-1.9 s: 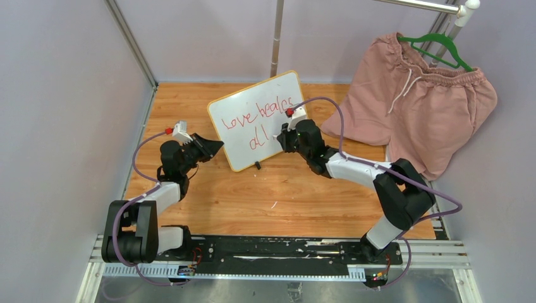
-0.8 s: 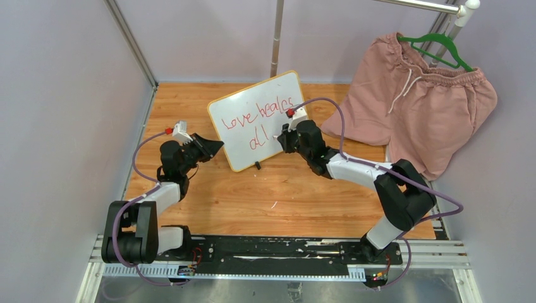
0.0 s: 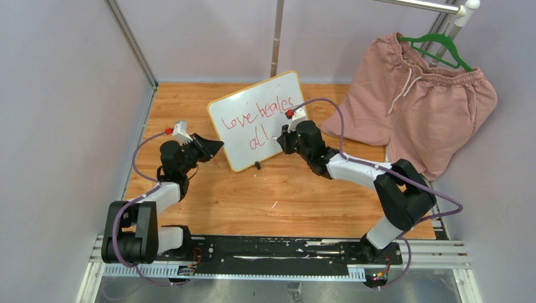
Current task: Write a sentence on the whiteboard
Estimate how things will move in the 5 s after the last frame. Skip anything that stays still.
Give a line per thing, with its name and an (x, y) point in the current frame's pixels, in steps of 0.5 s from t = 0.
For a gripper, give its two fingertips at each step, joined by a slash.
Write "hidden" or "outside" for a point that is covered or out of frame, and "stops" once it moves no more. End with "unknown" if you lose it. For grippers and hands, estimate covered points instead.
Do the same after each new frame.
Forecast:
white marker: (281, 139) (281, 140) (282, 140) (295, 143) (309, 148) (318, 155) (322, 156) (333, 153) (348, 157) (361, 162) (371, 165)
robot's left gripper: (220, 142)/(222, 142) (220, 142)/(222, 142) (220, 142)/(222, 141) (220, 142)/(222, 142) (218, 143)/(222, 142) (211, 144)/(220, 140) (178, 156)/(196, 141) (189, 149)/(209, 142) (239, 149)/(263, 155) (269, 157)/(294, 161) (308, 161)/(330, 164)
robot's right gripper: (278, 139)/(280, 138) (279, 139)/(280, 139) (280, 139)/(281, 138) (292, 139)/(293, 138) (315, 149)/(317, 149) (319, 154)/(320, 153) (321, 155)/(322, 155) (330, 151)/(331, 150) (350, 154)/(351, 154) (363, 162)/(364, 162) (373, 164)/(374, 164)

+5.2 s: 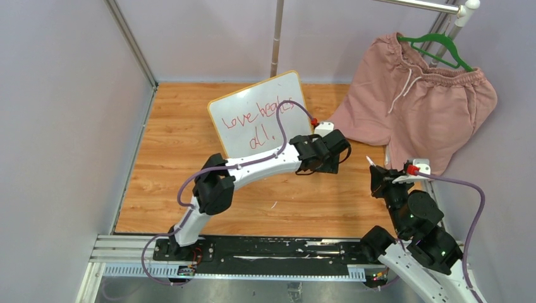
red marker cap: hidden (317, 167) (317, 167) (317, 167) (317, 167) (313, 169) (308, 171) (304, 172) stops
robot's left gripper: (312, 165)/(332, 167) (312, 166)/(327, 167) (310, 164)/(323, 165) (311, 164)/(323, 165) (311, 162)/(320, 163) (310, 162)/(316, 163) (303, 166)/(308, 167) (295, 169)/(306, 172) stops

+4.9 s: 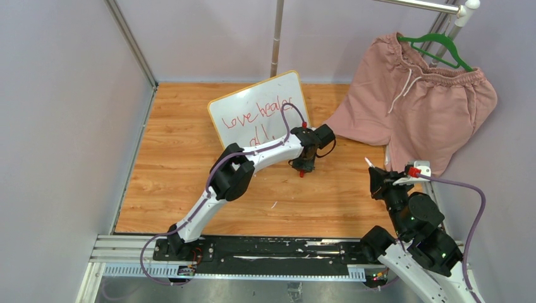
white marker: (372, 167) (372, 167) (371, 167) (371, 167) (370, 168) (365, 168) (336, 166) (307, 164) (276, 162) (263, 151) (254, 153)
red marker cap: (301, 172) (301, 172) (301, 172) (301, 172) (301, 172) (297, 168) (277, 154) (258, 140) (246, 132) (233, 125) (226, 120)
robot's left gripper: (298, 169)/(304, 170) (299, 168)/(306, 170) (299, 168)/(304, 169) (299, 168)/(305, 169) (300, 168)/(303, 169) (300, 164)/(302, 165) (290, 150)/(292, 150) (254, 133)/(256, 133) (242, 126)/(243, 125) (229, 119)/(229, 119) (221, 114)/(220, 113)
robot's right gripper: (373, 166)/(374, 166) (373, 166)/(374, 166) (372, 166)/(374, 166) (372, 166)/(373, 166) (372, 166)/(373, 166) (368, 167)/(370, 167) (348, 164)/(350, 164) (316, 159)/(317, 158) (275, 163)/(276, 162) (263, 152)/(264, 150) (253, 153)/(255, 151)

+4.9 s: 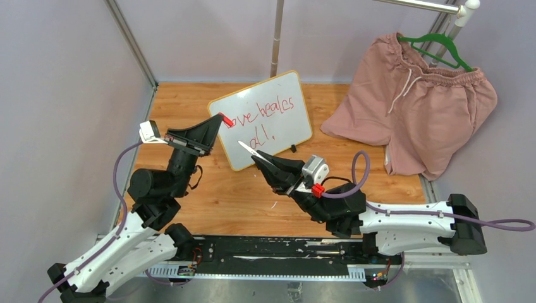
white marker: (255, 153) (251, 150) (248, 150) (249, 147) stops

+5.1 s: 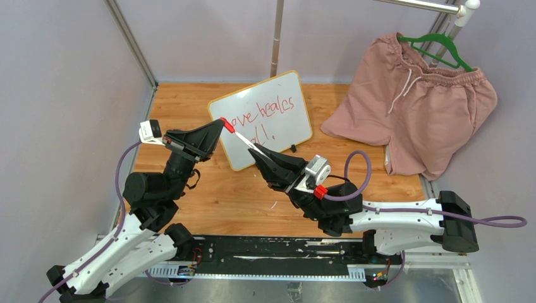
robot's right gripper: (251, 146)/(252, 144) (250, 145)/(252, 143) (249, 145)/(251, 143) (249, 145)/(251, 143) (248, 145)/(250, 144) (246, 143)/(248, 141) (243, 140)/(244, 138) (240, 136)/(241, 135) stops

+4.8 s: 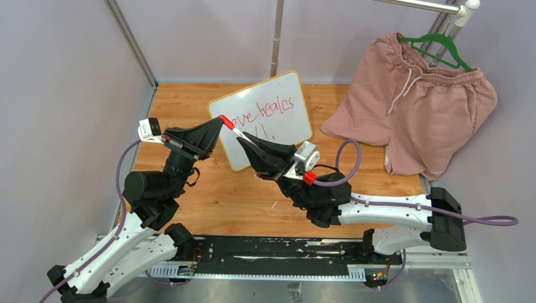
red marker cap: (227, 122) (226, 124) (226, 126) (226, 127) (227, 128) (227, 128) (228, 125) (227, 122) (224, 119) (220, 120) (218, 130)
robot's right gripper: (239, 135)/(241, 133) (237, 137)/(239, 135) (238, 139)/(239, 137) (239, 139)/(240, 138) (239, 140)/(240, 138) (240, 141)/(241, 139) (241, 139)/(242, 137) (238, 133)/(240, 132) (235, 130)/(236, 128) (234, 130)/(235, 128) (230, 142)/(231, 139)

